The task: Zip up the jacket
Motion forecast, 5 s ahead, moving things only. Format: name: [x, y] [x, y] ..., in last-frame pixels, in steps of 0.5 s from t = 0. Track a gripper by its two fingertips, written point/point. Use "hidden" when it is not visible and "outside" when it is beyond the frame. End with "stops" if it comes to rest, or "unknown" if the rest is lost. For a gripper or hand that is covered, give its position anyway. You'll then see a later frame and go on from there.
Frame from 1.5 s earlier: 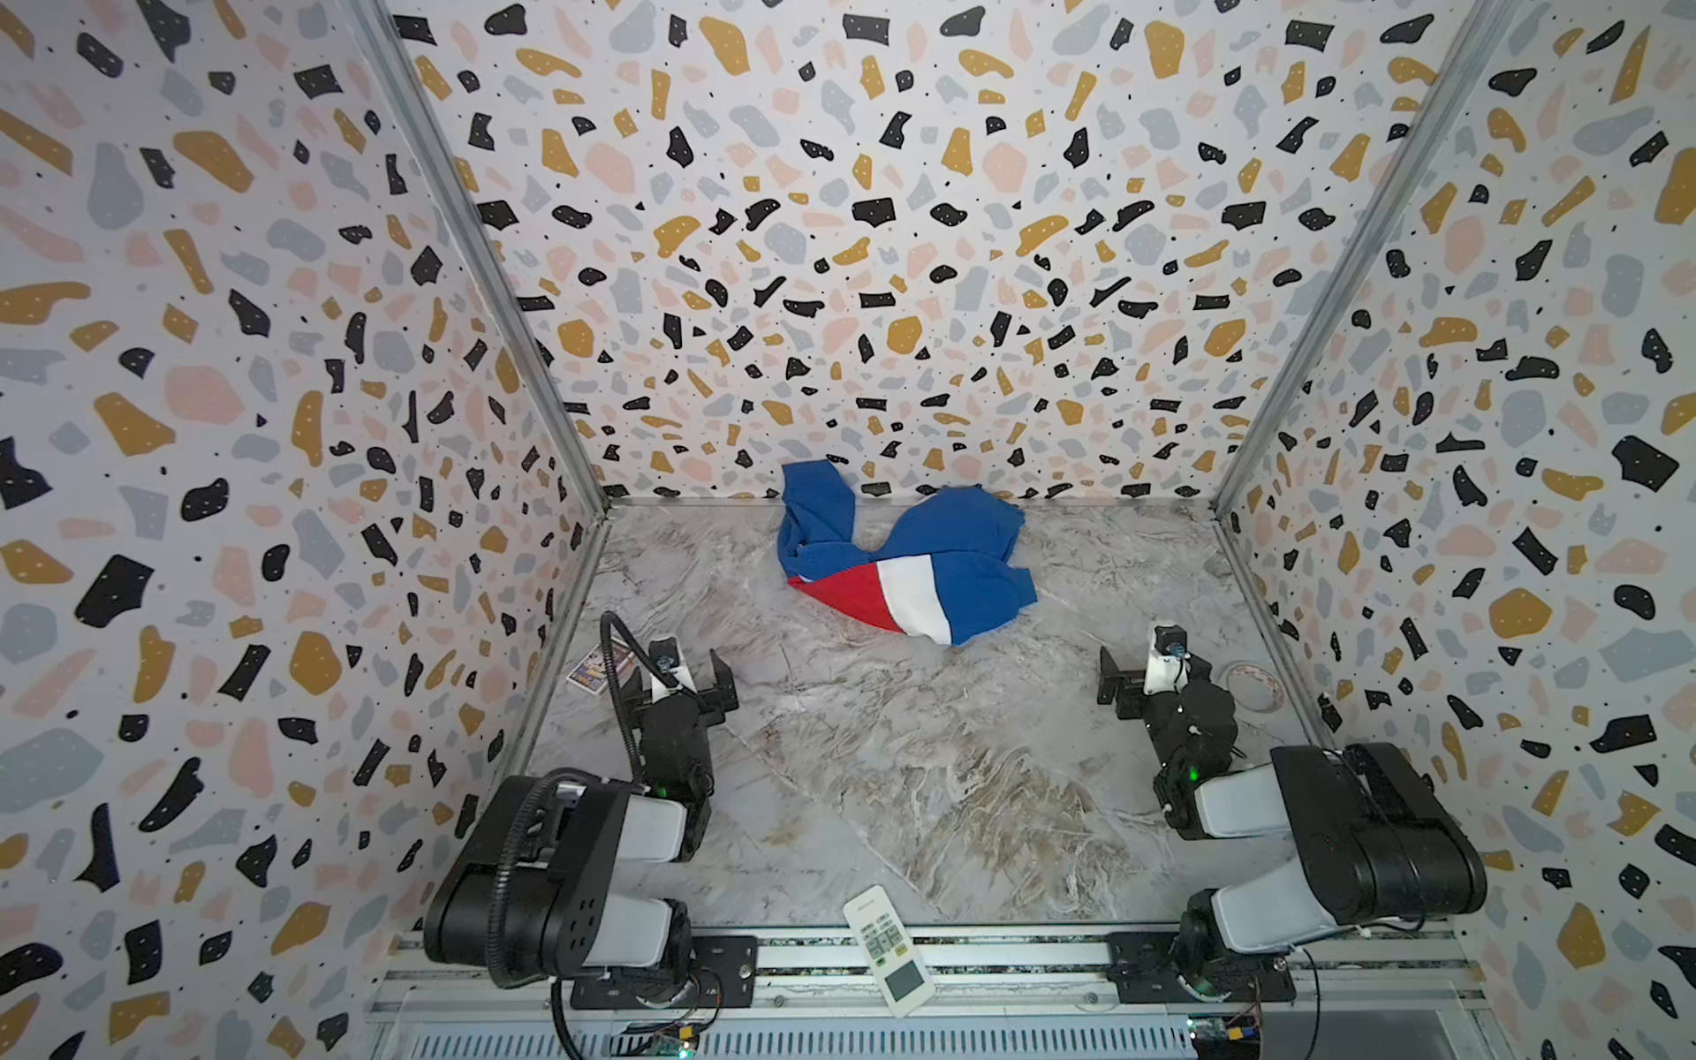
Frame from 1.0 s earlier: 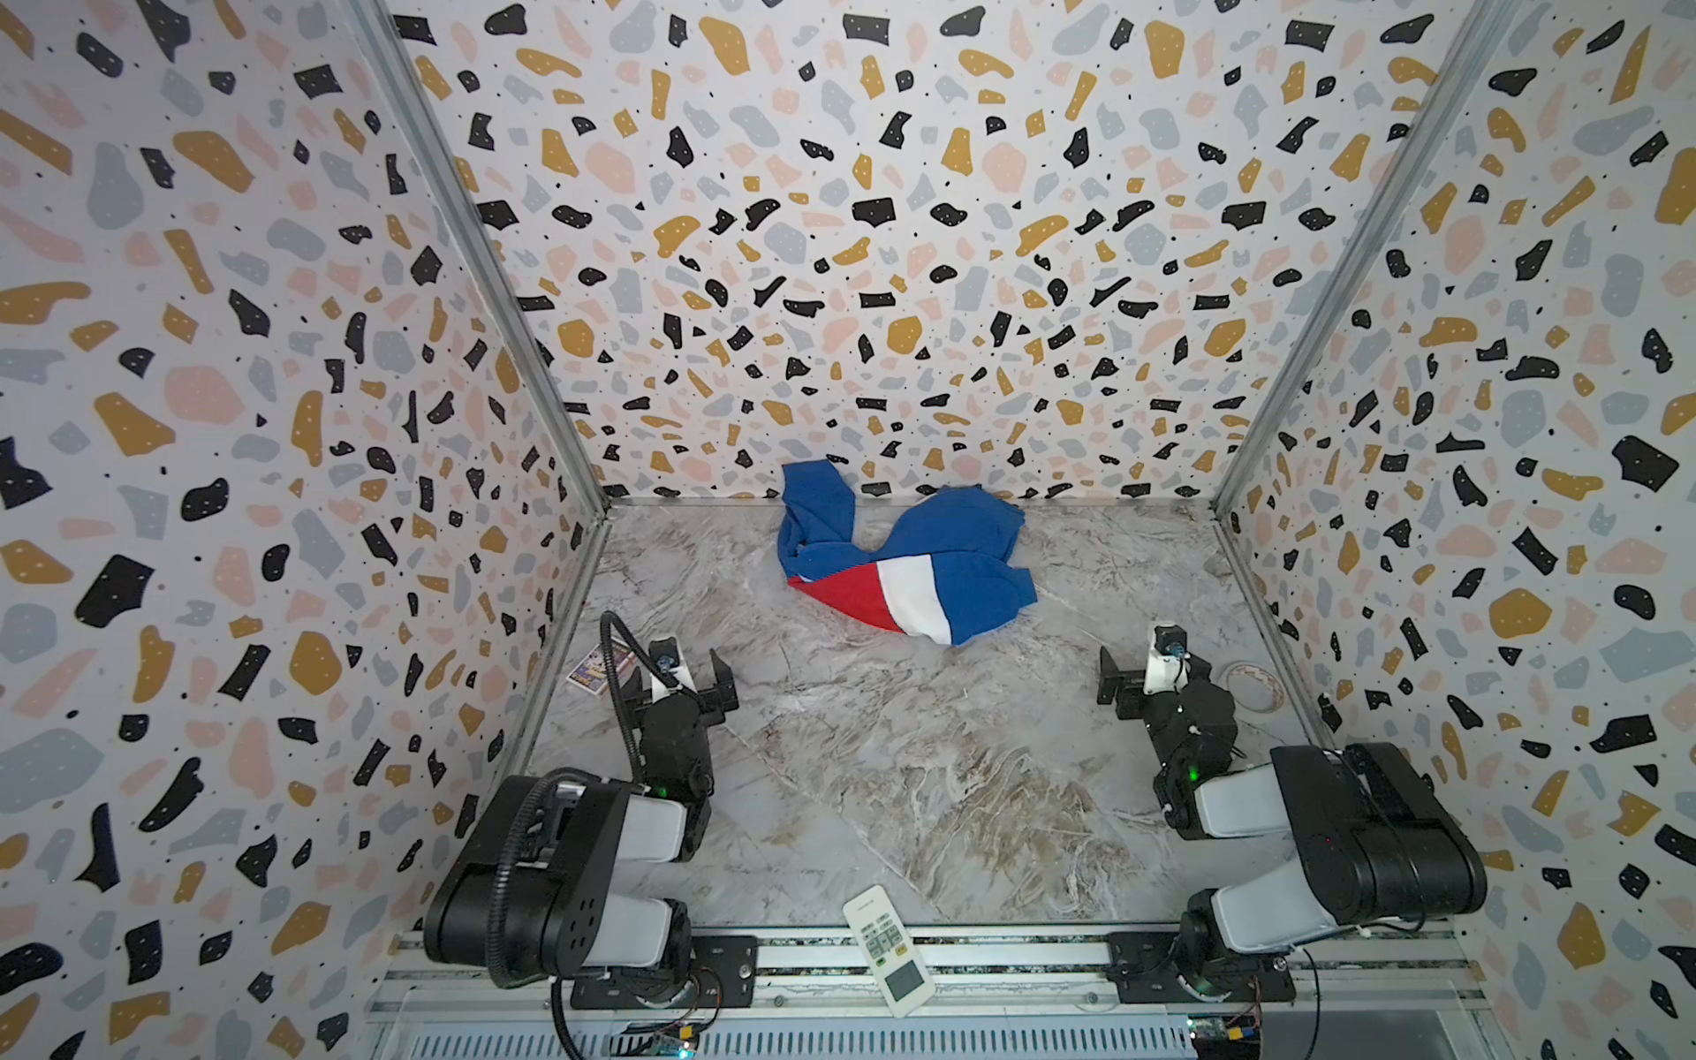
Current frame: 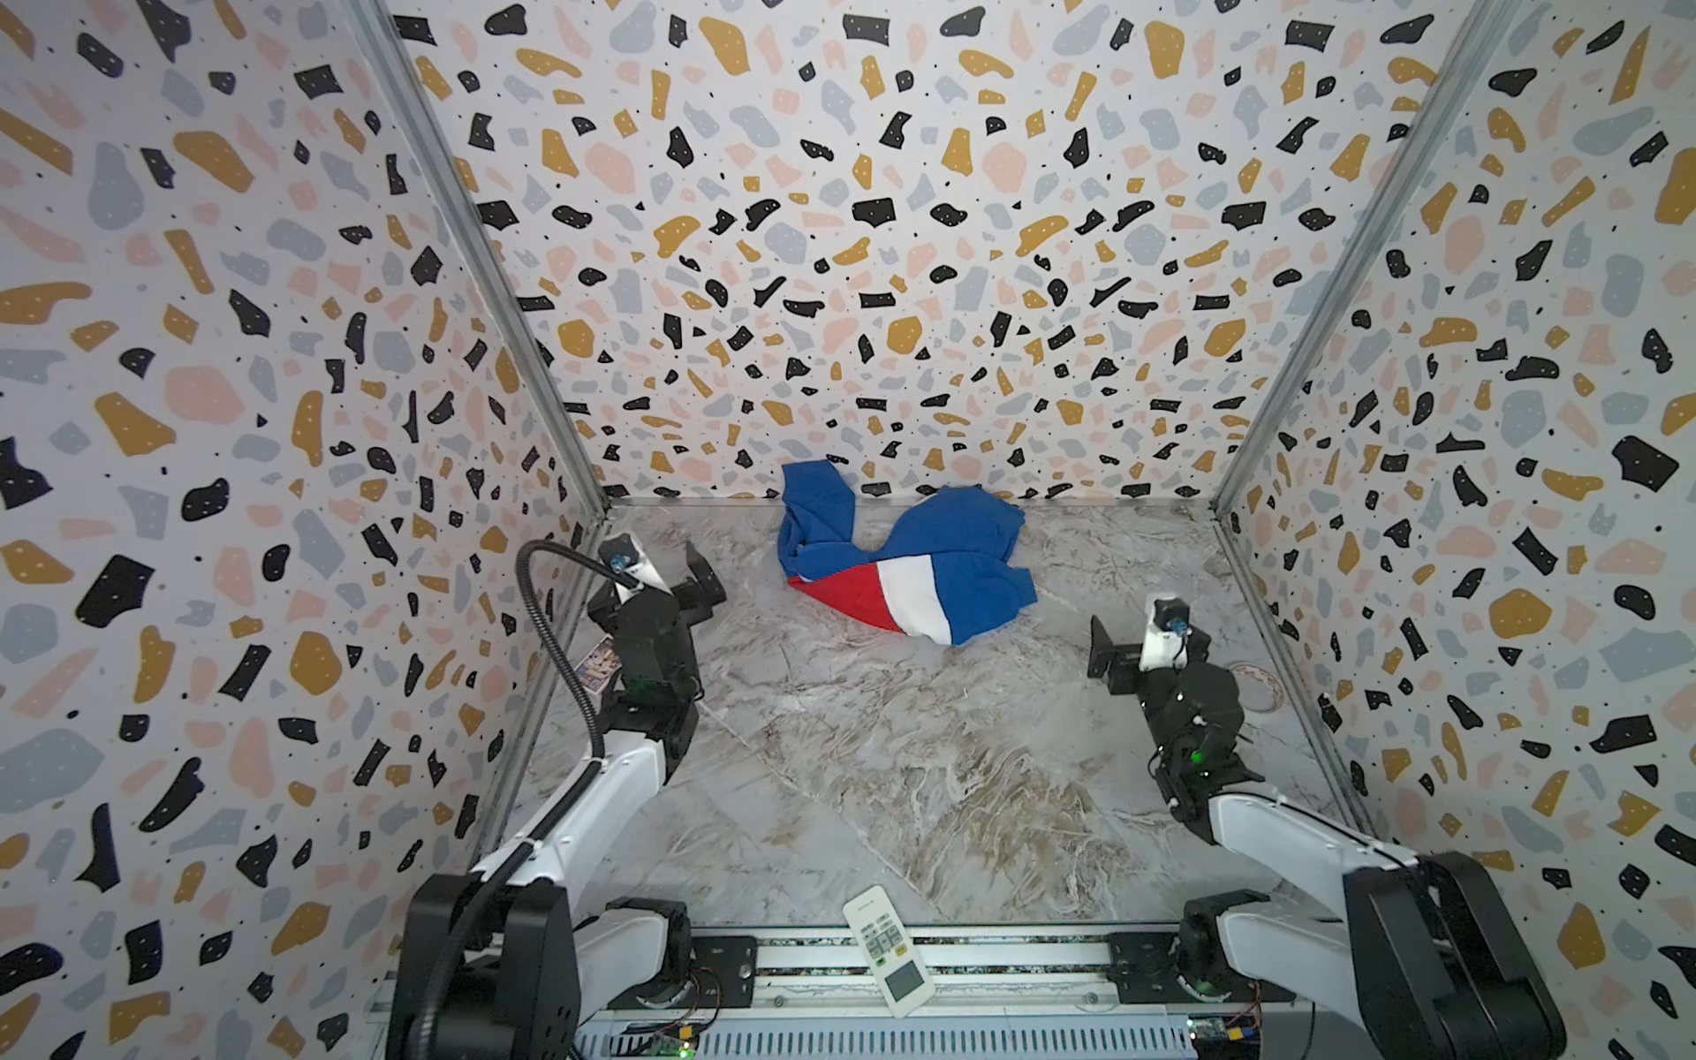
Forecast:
blue, red and white jacket: [909, 559] [908, 562] [907, 566] [901, 587] [890, 644] [890, 644] [890, 644] [890, 639] [896, 599] [936, 653] [936, 657]
left gripper: [604, 575]/[689, 543] [658, 596]/[712, 575] [712, 617]/[735, 607] [742, 646]/[750, 634] [756, 673]/[751, 646] [760, 673]/[754, 644] [753, 665]/[742, 636] [745, 676]/[737, 644] [758, 681]/[742, 649] [795, 669]/[789, 638] [834, 676]/[839, 639]
right gripper: [1094, 617]/[1195, 631] [1054, 613]/[1113, 616] [1013, 609]/[1032, 602] [945, 663]/[949, 652] [844, 779]/[851, 765] [874, 660]/[879, 640] [824, 761]/[824, 745] [859, 753]/[859, 739] [941, 583]/[938, 570] [963, 517]/[961, 504] [970, 496]/[967, 482]

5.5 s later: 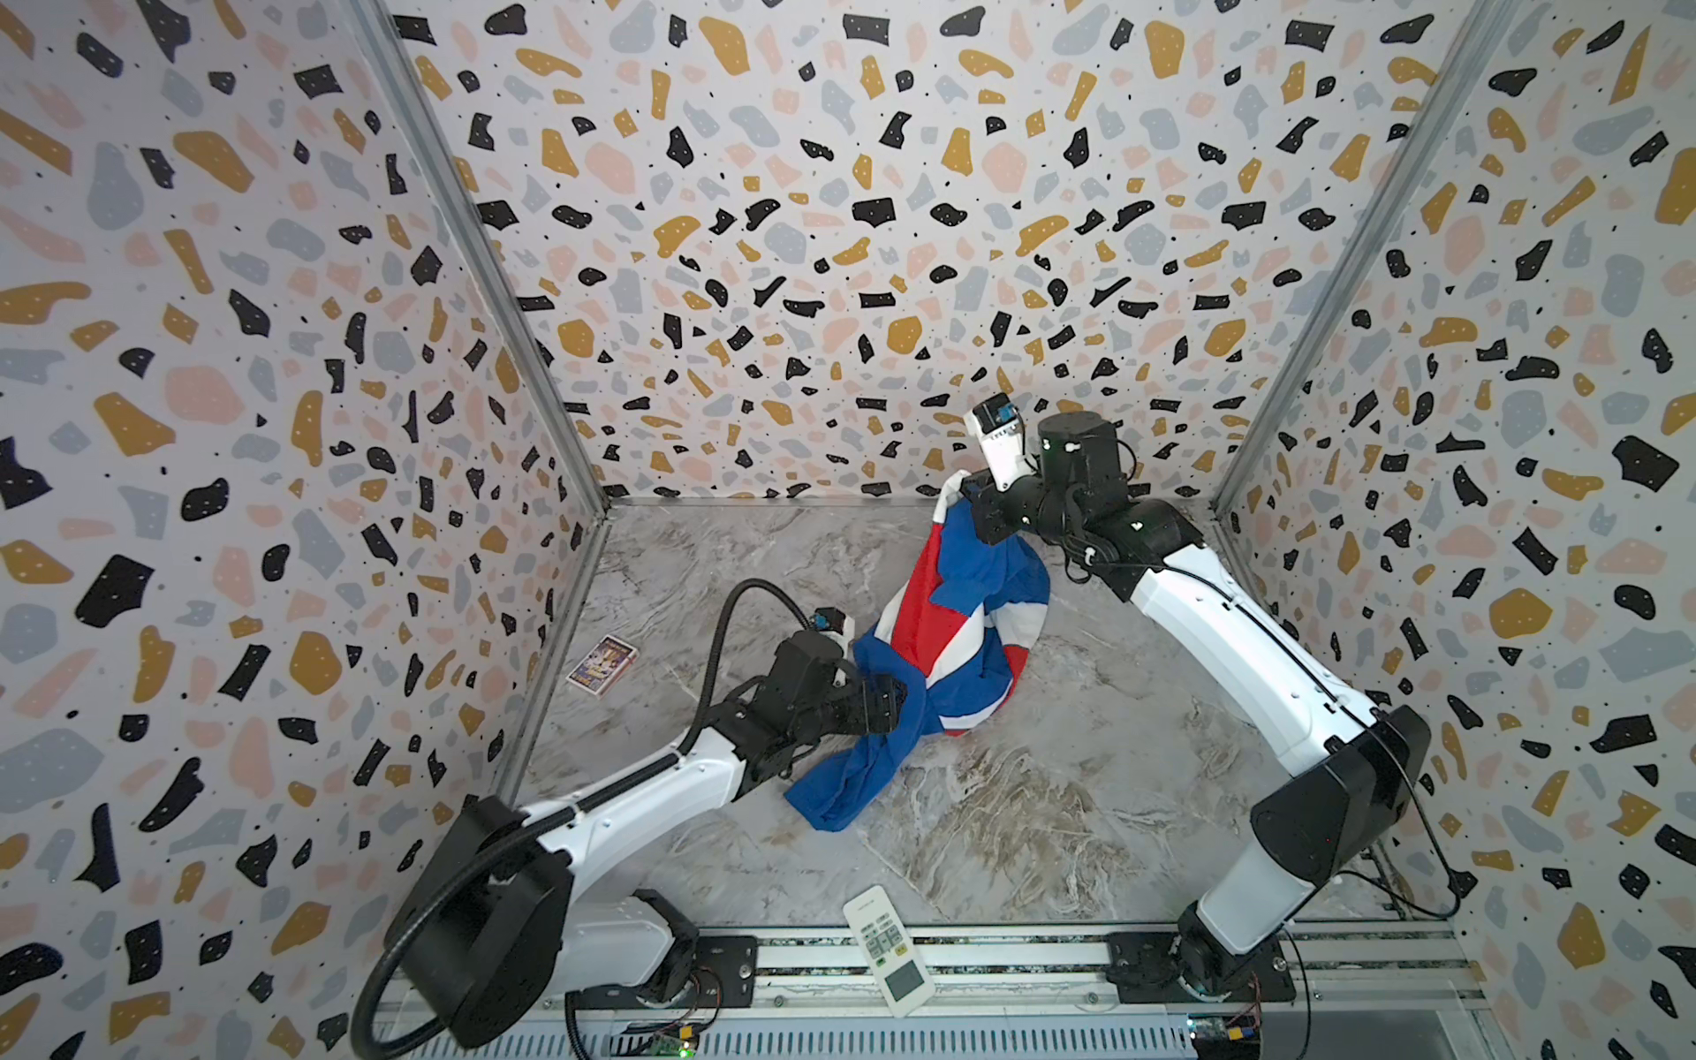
blue, red and white jacket: [938, 655] [973, 625] [1017, 544] [917, 613] [885, 645] [874, 655] [877, 655] [905, 667] [917, 676] stops
left gripper: [898, 713]/[898, 689] [957, 652]/[957, 633] [957, 488]/[954, 472] [812, 540]/[812, 529] [777, 620]/[772, 588] [801, 665]/[795, 629] [837, 649]/[833, 629] [886, 613]/[883, 598] [808, 609]/[803, 575] [784, 678]/[784, 636] [803, 721]/[803, 692]
right gripper: [965, 498]/[962, 485] [1034, 504]/[1032, 491] [1048, 553]/[1050, 542] [880, 681]/[880, 668] [920, 598]/[919, 581] [978, 553]/[979, 537] [1015, 583]/[1016, 570] [1045, 696]/[1045, 685] [1063, 684]/[1055, 655] [920, 739]/[917, 723] [893, 771]/[893, 758]

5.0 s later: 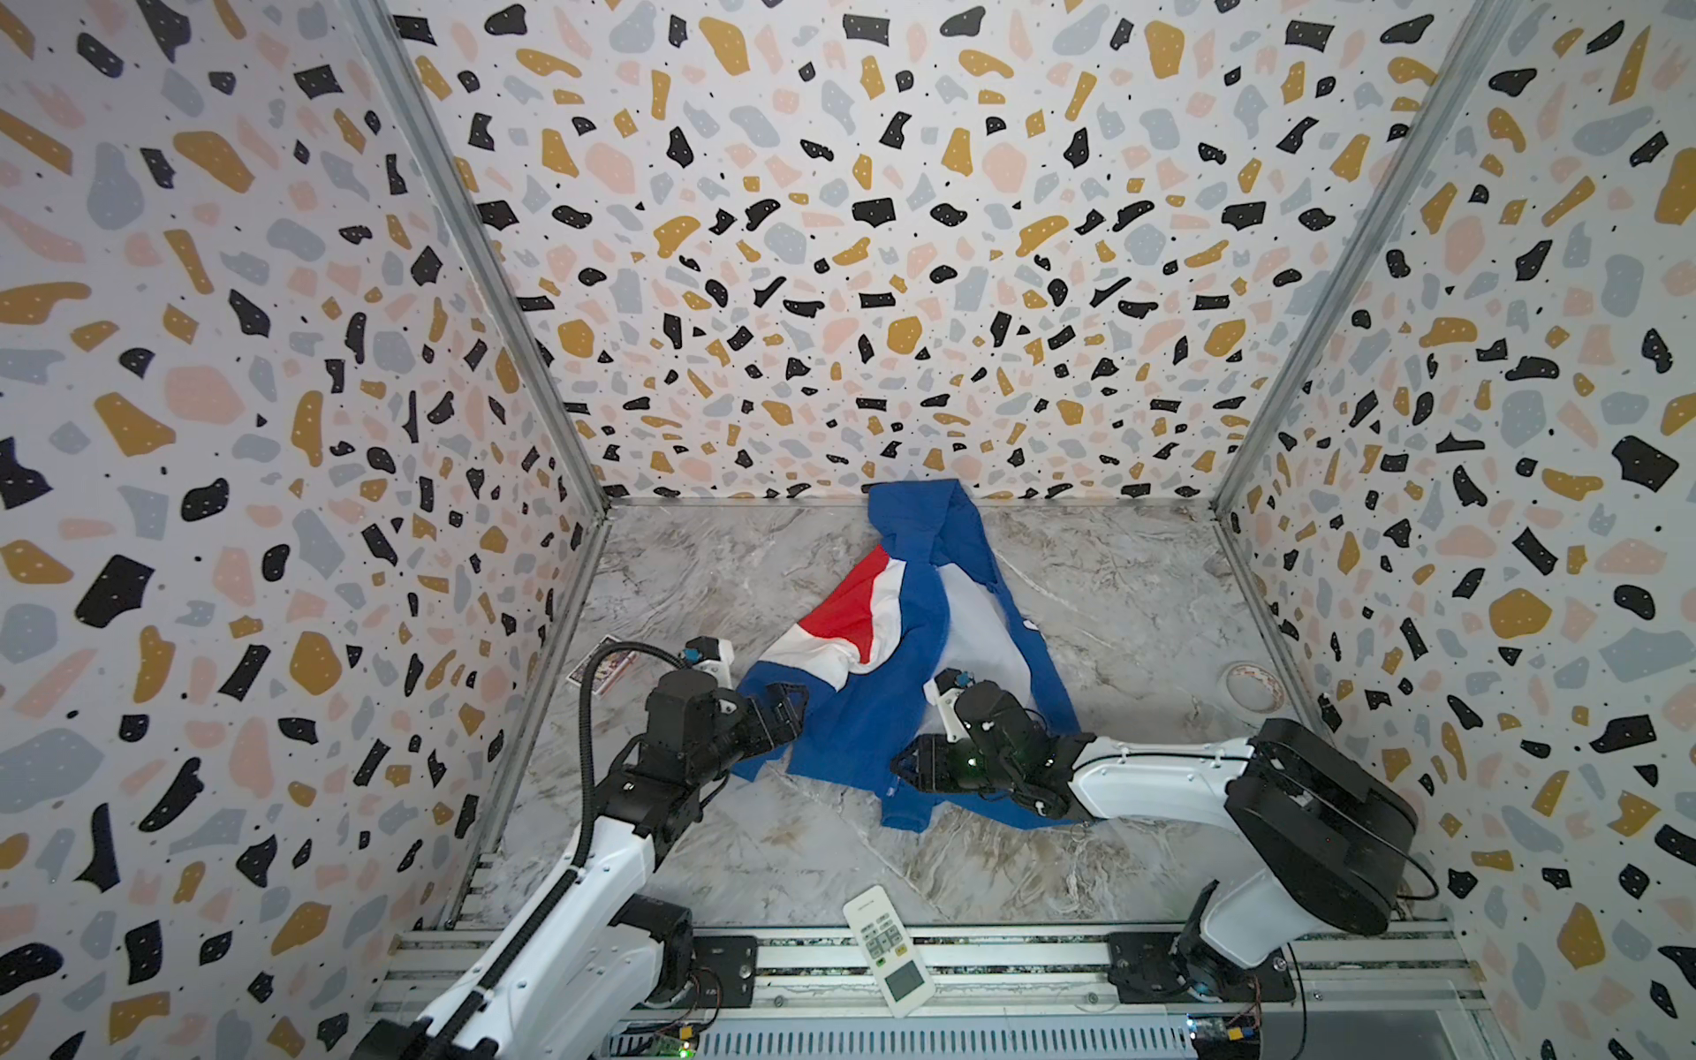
left gripper: [803, 721]/[803, 692] [827, 736]/[829, 707] [837, 739]/[843, 710] [844, 757]/[849, 730] stops
right gripper: [893, 771]/[893, 758] [882, 762]/[884, 751] [877, 758]/[880, 747] [864, 749]/[867, 738] [855, 745]/[858, 735] [852, 743]/[854, 733] [849, 741]/[852, 732] [848, 739]/[851, 731] [917, 723]/[917, 713] [1076, 766]/[1084, 747] [1082, 784]/[1090, 766]

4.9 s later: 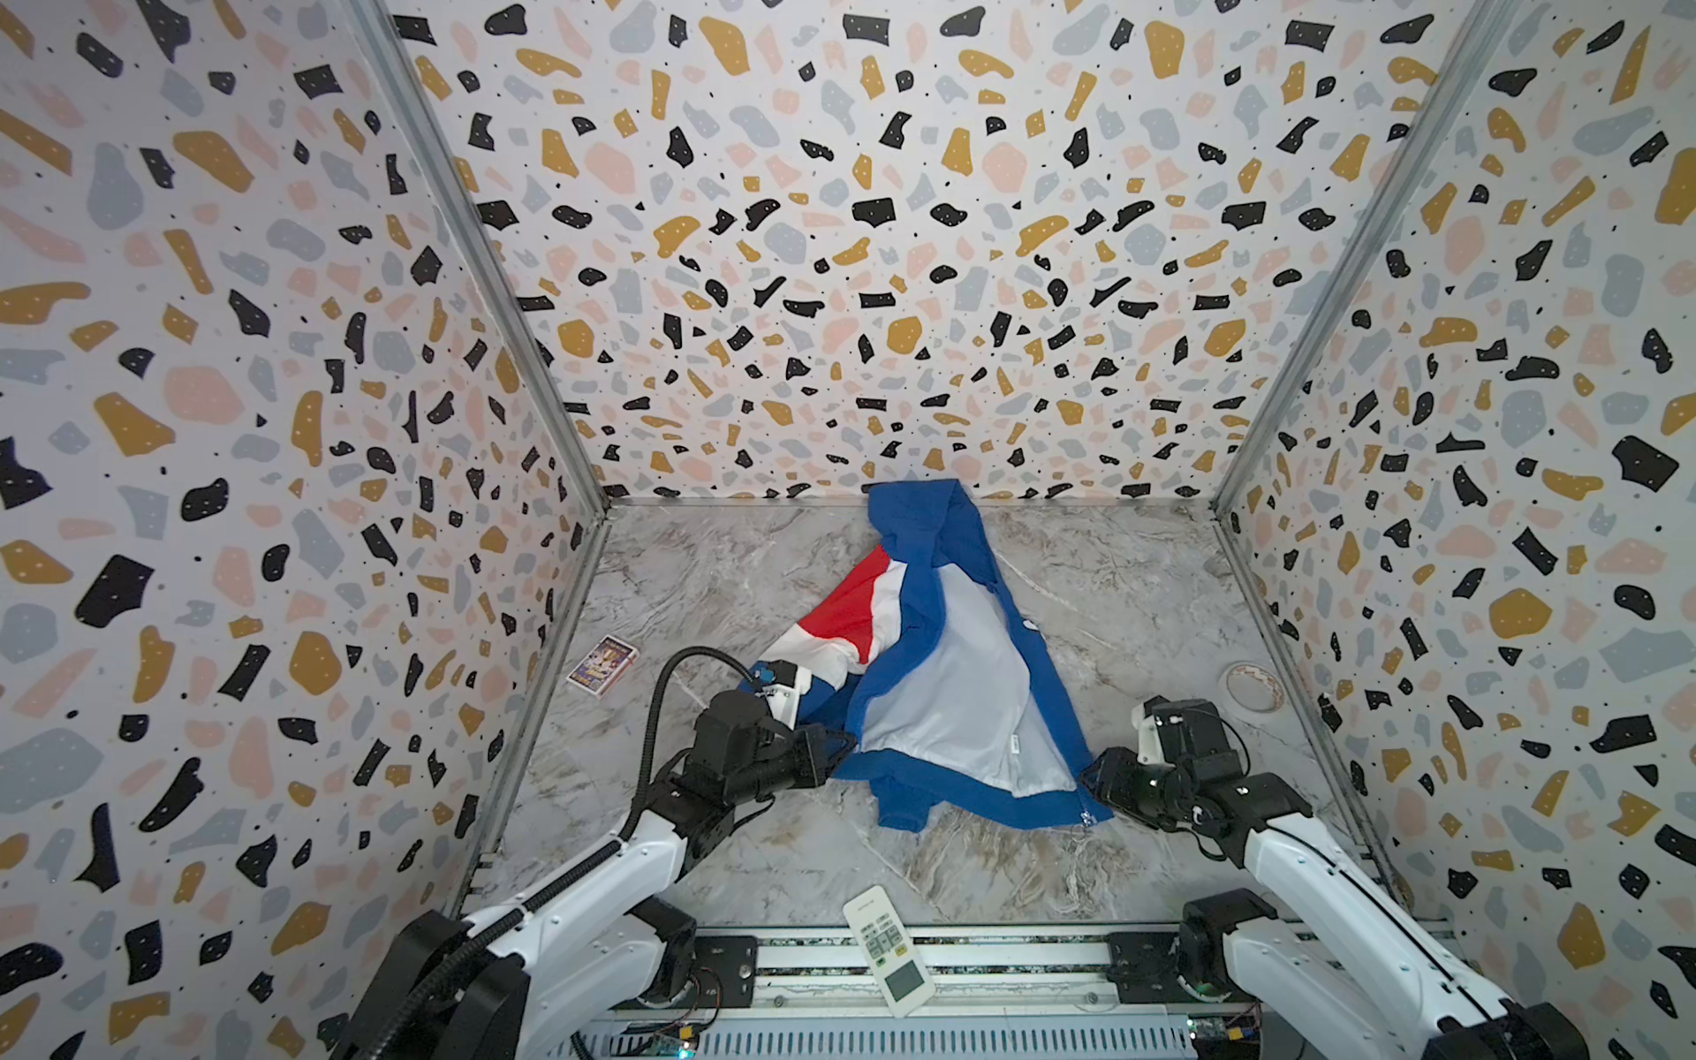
left gripper: [853, 750]/[853, 742] [853, 750]/[853, 742] [853, 750]/[853, 742] [862, 719]/[860, 711] [869, 702]/[863, 694] stops
right gripper: [1081, 782]/[1089, 763] [1086, 795]/[1094, 776] [1081, 800]/[1084, 787] [1000, 750]/[1002, 741] [945, 723]/[947, 715] [925, 713]/[928, 705] [914, 713]/[917, 705] [909, 710]/[912, 702] [910, 703]/[913, 695] stops

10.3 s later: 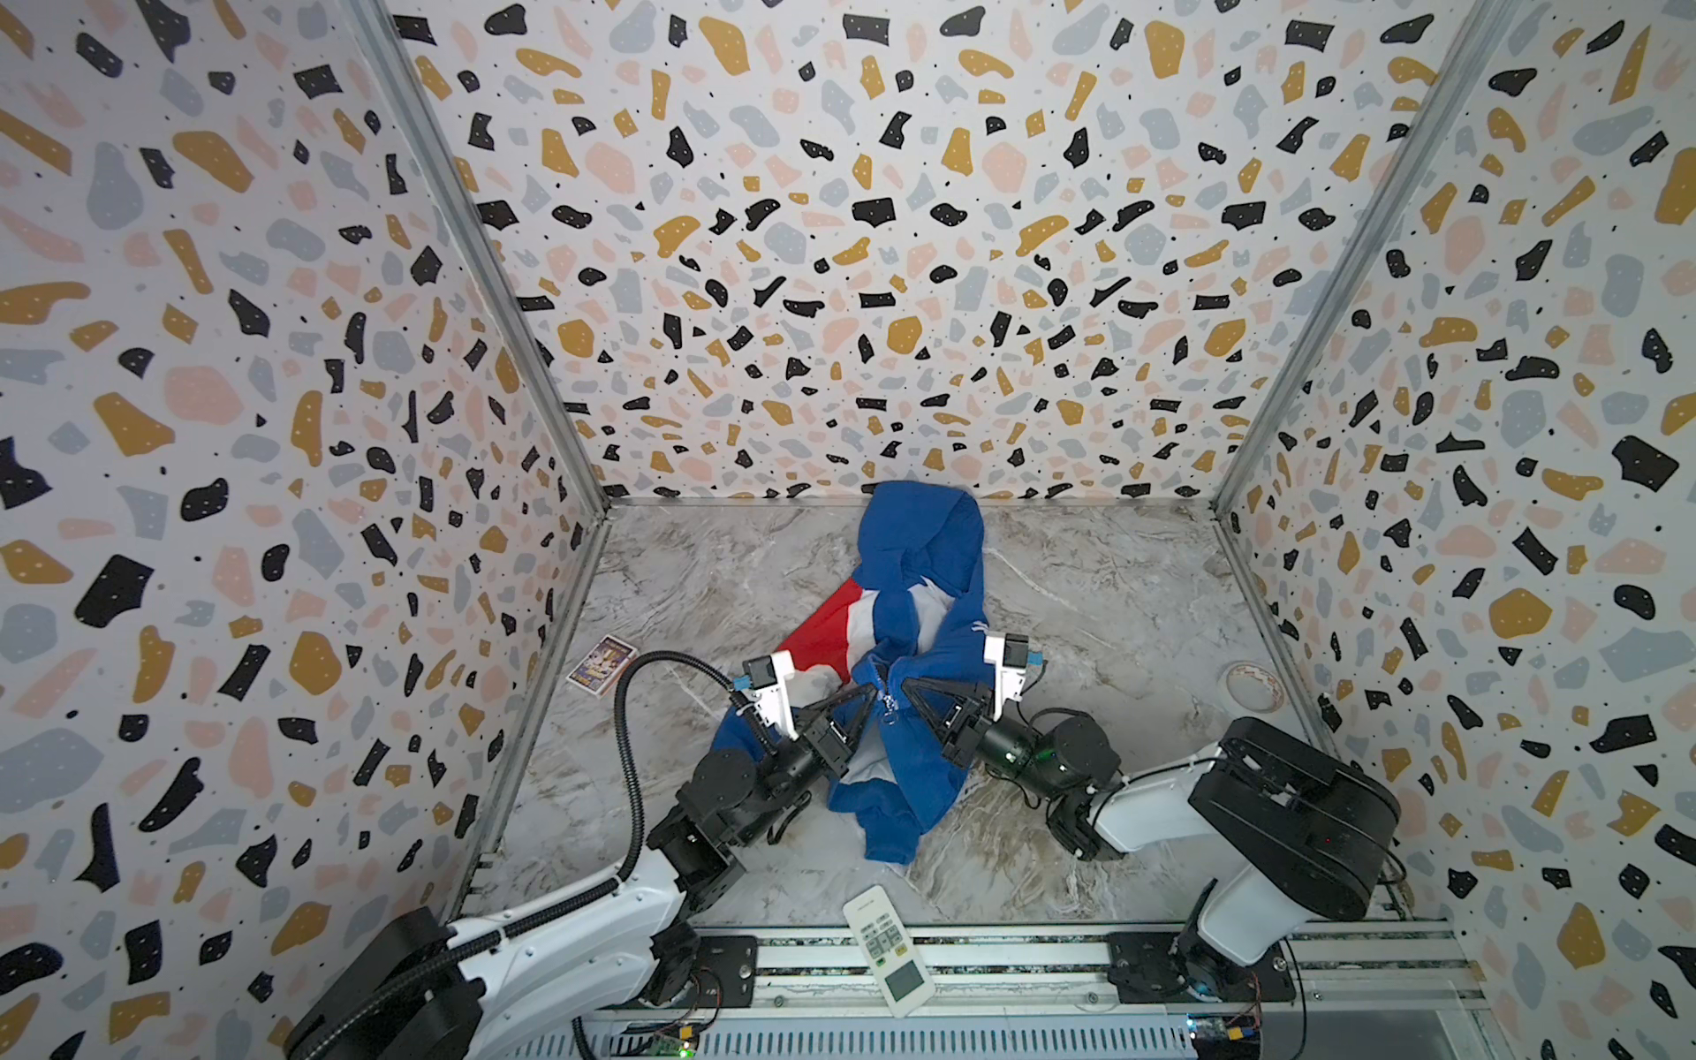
left gripper: [874, 694]/[869, 686] [876, 699]/[871, 691] [876, 704]/[871, 696] [874, 709]/[869, 701] [871, 715]/[865, 708] [865, 715]/[860, 708] [864, 718]/[859, 710] [865, 722]/[859, 714] [869, 728]/[864, 720] stops
right gripper: [904, 689]/[906, 681] [901, 686]/[903, 678] [898, 685]/[901, 676] [893, 692]/[898, 681] [881, 702]/[883, 689] [874, 700]/[873, 687] [874, 698]/[872, 685] [878, 702]/[875, 688] [895, 712]/[892, 699] [904, 728]/[904, 718] [904, 742]/[906, 734]

